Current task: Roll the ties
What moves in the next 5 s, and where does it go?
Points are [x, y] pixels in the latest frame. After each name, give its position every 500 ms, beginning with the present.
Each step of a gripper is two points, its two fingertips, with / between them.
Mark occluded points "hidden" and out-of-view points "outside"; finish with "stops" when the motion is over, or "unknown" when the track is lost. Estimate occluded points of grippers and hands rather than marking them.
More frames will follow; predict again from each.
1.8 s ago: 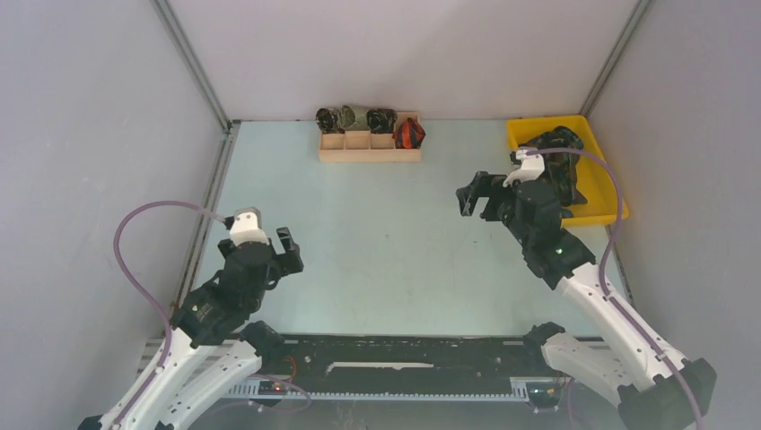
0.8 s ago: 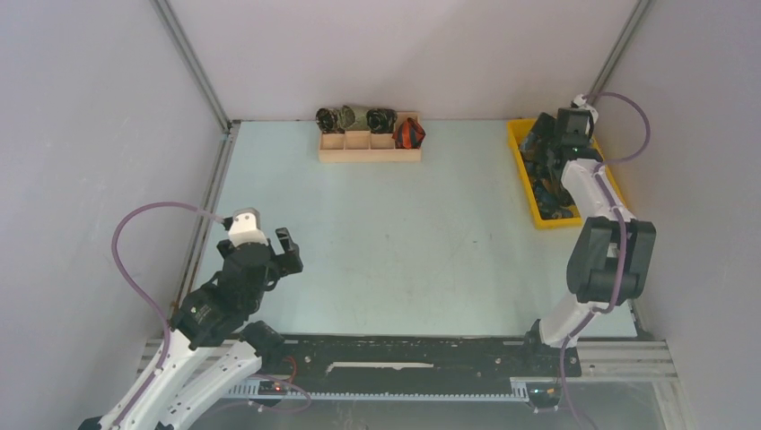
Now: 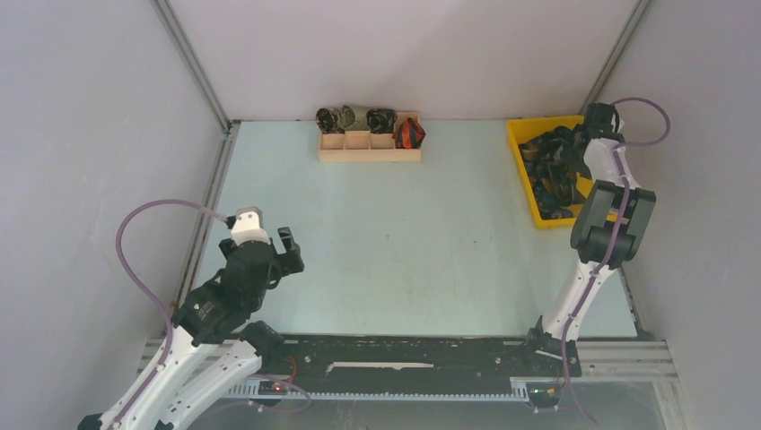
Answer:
brown and green patterned tie: [553, 171] [553, 171] [553, 171] [551, 171] [549, 169] hidden [482, 203] [476, 208] [468, 214] [468, 213] [464, 206]
robot's right gripper: [563, 163]/[581, 174] [543, 166]/[572, 177] [552, 165]/[576, 173] [549, 165]/[558, 168] [552, 169]/[552, 169] [493, 106]/[493, 106] [350, 183]/[358, 179] [421, 177]/[454, 175] [472, 182]/[503, 189] [469, 190]/[494, 198] [478, 185]/[478, 185]

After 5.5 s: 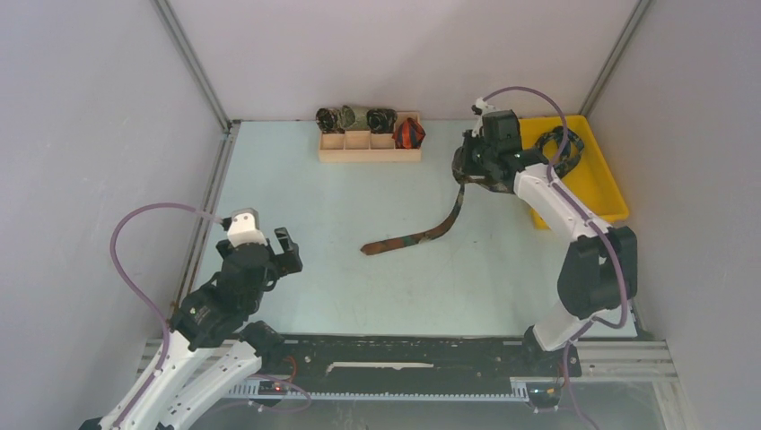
brown and green patterned tie: [460, 200] [433, 229] [427, 245] [426, 248] [426, 248] [426, 248] [425, 248] [417, 245] [400, 237] [394, 235] [390, 236]
robot's left gripper: [258, 252]/[295, 244] [259, 252]/[296, 244] [260, 252]/[297, 245] [301, 233]/[335, 231] [356, 191]/[386, 193] [377, 198]/[405, 204] [387, 201]/[411, 200] [392, 207]/[392, 207] [348, 195]/[348, 195] [339, 198]/[339, 198] [331, 209]/[331, 209]
robot's right gripper: [456, 166]/[456, 166] [420, 199]/[420, 199] [418, 216]/[422, 217] [430, 224]/[450, 229] [435, 259]/[455, 260] [425, 270]/[444, 270] [418, 274]/[437, 273] [418, 274]/[436, 274] [434, 270]/[452, 272] [415, 265]/[426, 269] [424, 249]/[437, 254]

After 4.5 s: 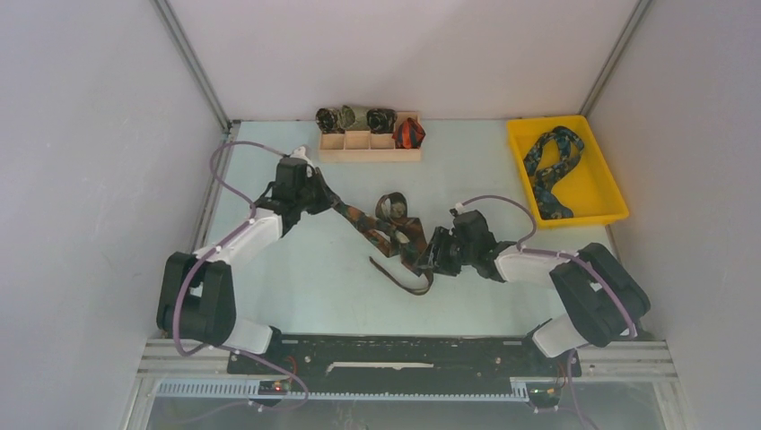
brown and green patterned tie: [394, 235] [390, 236] [379, 240] [369, 241] [356, 227] [347, 217] [343, 212] [338, 217] [335, 222] stops
robot's left gripper: [338, 198]/[338, 198] [330, 209]/[330, 209] [328, 215]/[328, 215] [304, 205]/[304, 205] [294, 163]/[294, 163] [286, 140]/[288, 139] [277, 132]/[278, 132] [273, 144]/[274, 143] [267, 143]/[273, 139] [244, 148]/[270, 132] [248, 210]/[277, 198]
robot's right gripper: [416, 263]/[426, 268] [423, 249]/[436, 254] [393, 248]/[410, 249] [393, 255]/[409, 251] [396, 257]/[410, 252] [396, 260]/[410, 255] [394, 264]/[407, 259] [385, 279]/[397, 273] [378, 301]/[389, 293] [404, 329]/[417, 321] [366, 299]/[371, 297]

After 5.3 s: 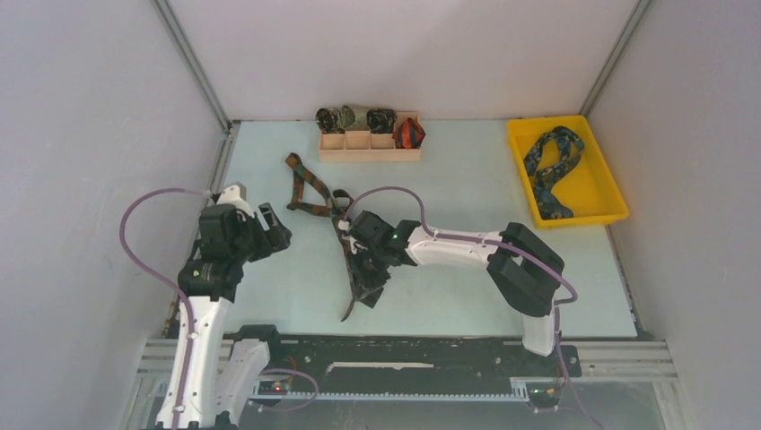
brown and green patterned tie: [338, 228] [342, 231] [345, 233] [345, 233] [346, 233] [352, 234] [356, 235] [356, 235] [355, 236] [355, 236] [357, 230]
robot's left gripper: [262, 242]/[289, 232] [267, 244]/[293, 234] [268, 243]/[294, 233] [269, 243]/[294, 233] [269, 244]/[293, 233] [279, 238]/[297, 221] [284, 210]/[299, 195] [292, 212]/[296, 207] [293, 205]/[294, 205] [286, 206]/[286, 206] [266, 208]/[266, 208]
robot's right gripper: [357, 298]/[358, 298] [356, 288]/[356, 288] [375, 285]/[375, 285] [352, 283]/[352, 283] [370, 285]/[370, 285] [394, 289]/[394, 289] [370, 286]/[382, 281] [364, 274]/[379, 268] [365, 276]/[371, 272] [394, 272]/[394, 272] [422, 252]/[422, 252]

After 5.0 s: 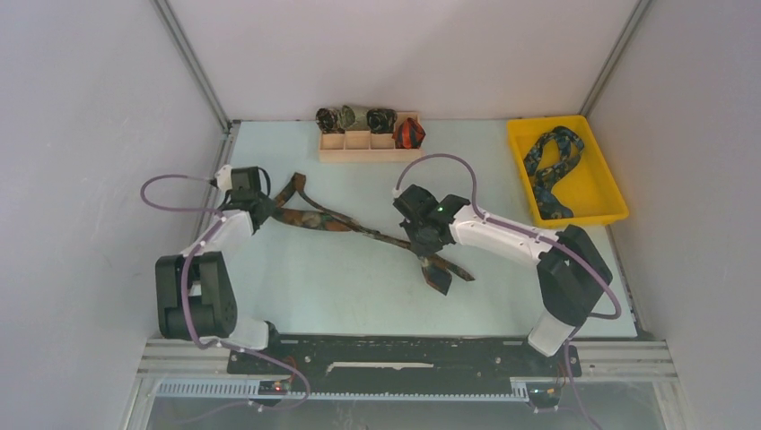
brown and green patterned tie: [357, 229] [360, 241] [368, 240] [375, 238] [386, 236] [391, 234] [391, 234] [393, 234] [395, 240] stops
robot's left gripper: [265, 208]/[265, 208] [244, 244]/[258, 223] [231, 226]/[251, 200] [254, 213]/[271, 199] [248, 220]/[267, 202] [253, 229]/[260, 221] [278, 254]/[281, 250] [283, 239]/[286, 236] [277, 219]/[279, 216] [250, 230]/[271, 205] [285, 202]/[314, 191]
robot's right gripper: [424, 254]/[424, 254] [433, 263]/[433, 263] [433, 269]/[433, 269] [444, 264]/[444, 264] [463, 249]/[473, 247] [376, 200]/[388, 197] [337, 202]/[344, 203] [319, 216]/[326, 219] [309, 244]/[315, 244] [328, 241]/[337, 238] [389, 232]/[397, 232]

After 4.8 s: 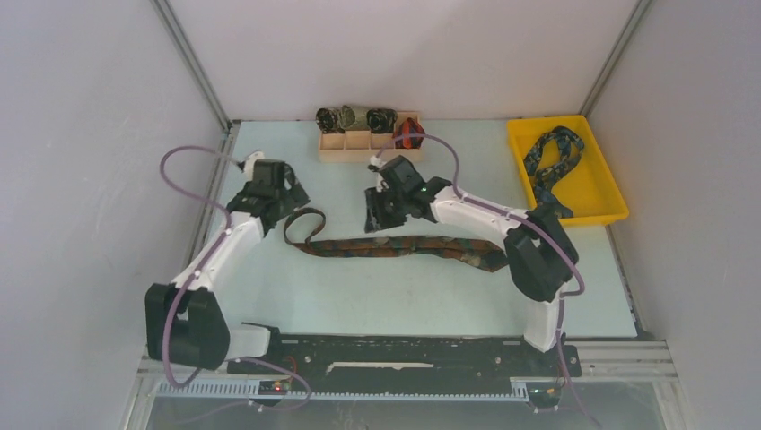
brown and green patterned tie: [397, 246] [397, 246] [397, 246] [397, 246] [397, 246] [394, 247] [386, 249] [384, 249] [381, 249] [378, 249] [373, 250]
robot's left gripper: [271, 214]/[299, 197] [291, 211]/[317, 200] [301, 213]/[321, 202] [308, 215]/[320, 207] [306, 218]/[306, 218] [265, 244]/[265, 244] [246, 252]/[246, 252] [242, 252]/[242, 252] [238, 256]/[238, 256] [233, 256]/[233, 256] [224, 262]/[225, 249]
robot's right gripper: [367, 230]/[376, 228] [395, 238]/[402, 237] [397, 240]/[403, 240] [397, 240]/[401, 240] [398, 239]/[402, 239] [398, 239]/[404, 239] [409, 232]/[414, 232] [461, 246]/[466, 248] stops

